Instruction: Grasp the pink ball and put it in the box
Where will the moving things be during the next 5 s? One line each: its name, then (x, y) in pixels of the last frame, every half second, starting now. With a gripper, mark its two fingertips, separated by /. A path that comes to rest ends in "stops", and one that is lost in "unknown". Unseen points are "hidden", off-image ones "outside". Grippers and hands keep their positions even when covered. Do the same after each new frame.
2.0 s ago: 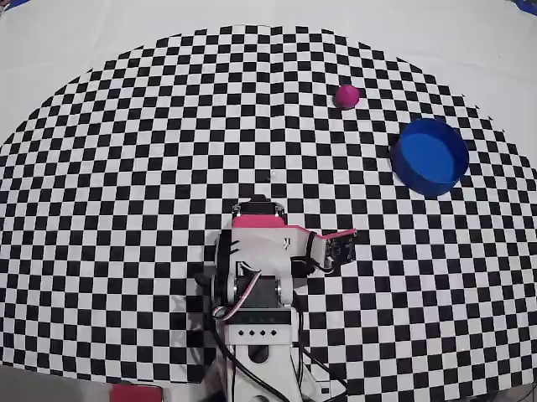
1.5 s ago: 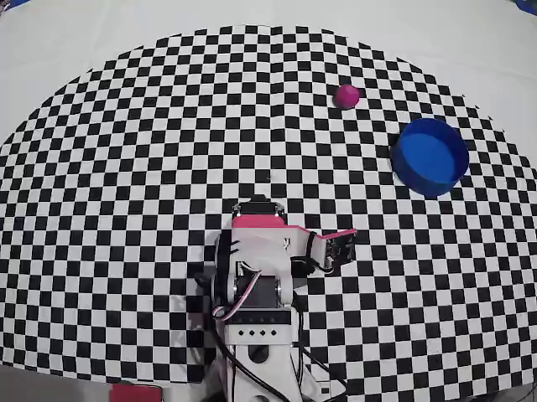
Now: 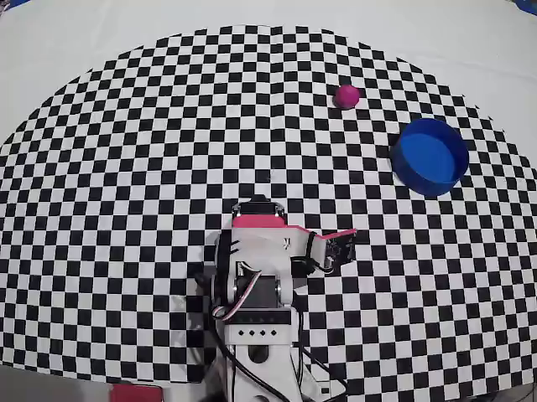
gripper: (263, 179)/(263, 179) (263, 179)/(263, 179) (263, 179)/(263, 179) (263, 179)/(263, 179) (259, 179)/(259, 179) (260, 179)/(260, 179) (264, 171)/(264, 171) (272, 131)/(265, 123) (284, 112)/(260, 110) (293, 107)/(264, 106) (318, 110)/(289, 106)

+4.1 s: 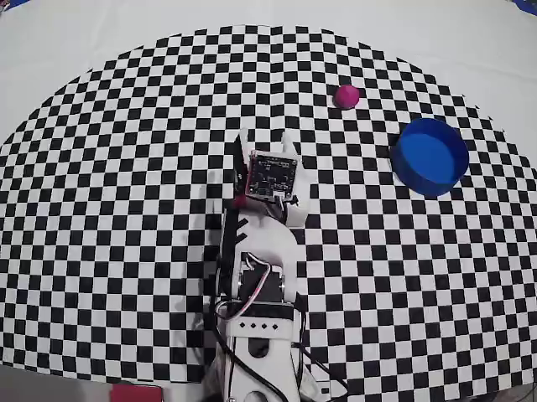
gripper: (284, 109)/(259, 108) (298, 106)/(269, 105) (325, 112)/(296, 108) (349, 121)/(317, 113) (355, 123)/(323, 114) (356, 128)/(325, 119) (359, 128)/(328, 118) (362, 121)/(329, 111) (366, 112)/(334, 102) (368, 106)/(337, 95) (371, 100)/(341, 90)

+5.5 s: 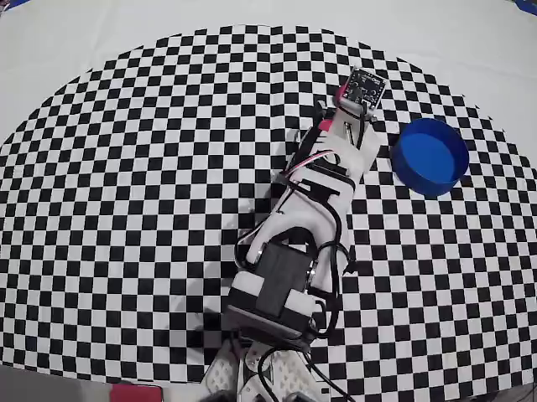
gripper: (373, 92)/(344, 82) (375, 87)/(347, 77) (378, 81)/(351, 71) (379, 78)/(353, 68) (380, 76)/(354, 66) (378, 76)/(353, 67) (376, 72)/(351, 63) (376, 74)/(351, 65) (381, 72)/(356, 63) stops

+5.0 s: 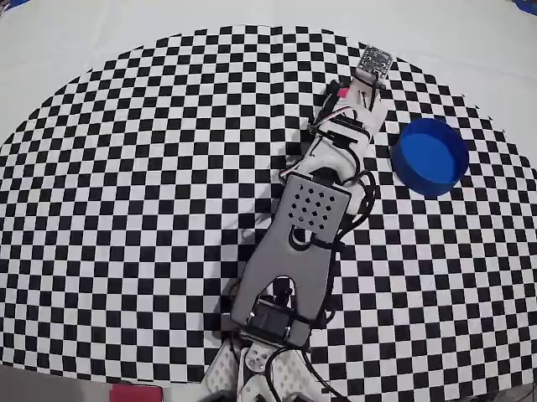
gripper: (382, 72)/(357, 63) (381, 75)/(357, 66) (380, 77)/(355, 68) (373, 76)/(348, 67) (373, 75)/(348, 67) (374, 74)/(362, 70) (378, 73)/(367, 69) (387, 65)/(375, 61) (401, 62)/(388, 57) (416, 65)/(403, 59) (450, 82)/(438, 74)

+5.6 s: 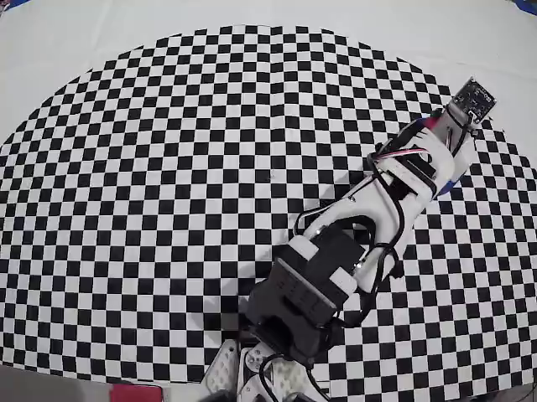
gripper: (484, 104)/(472, 95) (478, 120)/(467, 111) (476, 117)/(465, 108) (470, 115)/(459, 107) (467, 118)/(456, 109) (466, 119)/(456, 110) (466, 119)/(456, 110) (468, 115)/(445, 98) (468, 79)/(449, 55) (423, 32)/(423, 32) (320, 56)/(320, 56)

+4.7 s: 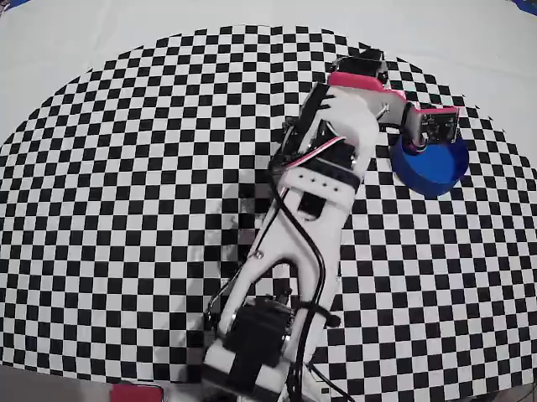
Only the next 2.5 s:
gripper: (382, 30)/(382, 30) (303, 83)/(303, 83) (277, 129)/(277, 129) (267, 166)/(267, 166) (269, 180)/(269, 180) (269, 180)/(269, 180)

